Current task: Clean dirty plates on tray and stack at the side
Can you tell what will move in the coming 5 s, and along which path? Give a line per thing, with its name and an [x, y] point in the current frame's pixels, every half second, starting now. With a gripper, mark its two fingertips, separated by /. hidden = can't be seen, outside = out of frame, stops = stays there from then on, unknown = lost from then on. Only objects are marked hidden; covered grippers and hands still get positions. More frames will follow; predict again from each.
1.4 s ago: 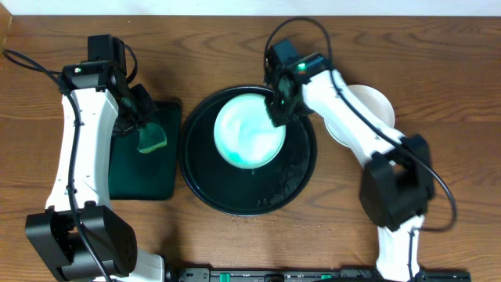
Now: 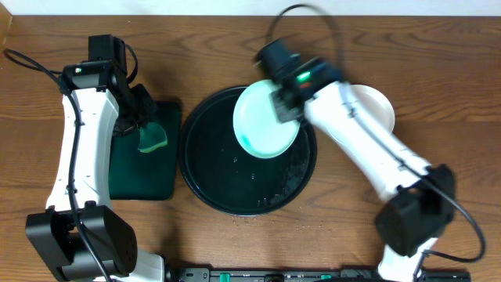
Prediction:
mint green plate: [266, 119] [359, 93] [358, 110] [357, 115] stops
green sponge: [150, 136] [151, 140] [150, 142] [143, 145] [151, 149] stops
robot's left gripper: [143, 120]/[144, 119] [144, 125]/[146, 124] [144, 125]/[146, 124] [141, 130]/[143, 130] [137, 145]/[160, 141] [114, 117]/[144, 110] stops
robot's right gripper: [302, 104]/[302, 104] [401, 100]/[401, 100] [376, 123]/[390, 128] [349, 96]/[373, 99] [337, 100]/[363, 100] [353, 77]/[398, 75] [386, 91]/[443, 87] [387, 95]/[445, 87] [390, 125]/[446, 119] [370, 155]/[417, 149] [364, 162]/[409, 155]

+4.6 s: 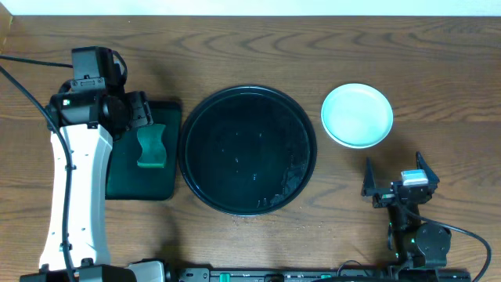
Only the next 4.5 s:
robot's left gripper: [114, 118]/[145, 111] [114, 118]/[145, 111] [114, 118]/[145, 111] [111, 103]/[142, 96] [124, 156]/[155, 151] [128, 164]/[158, 159] stops

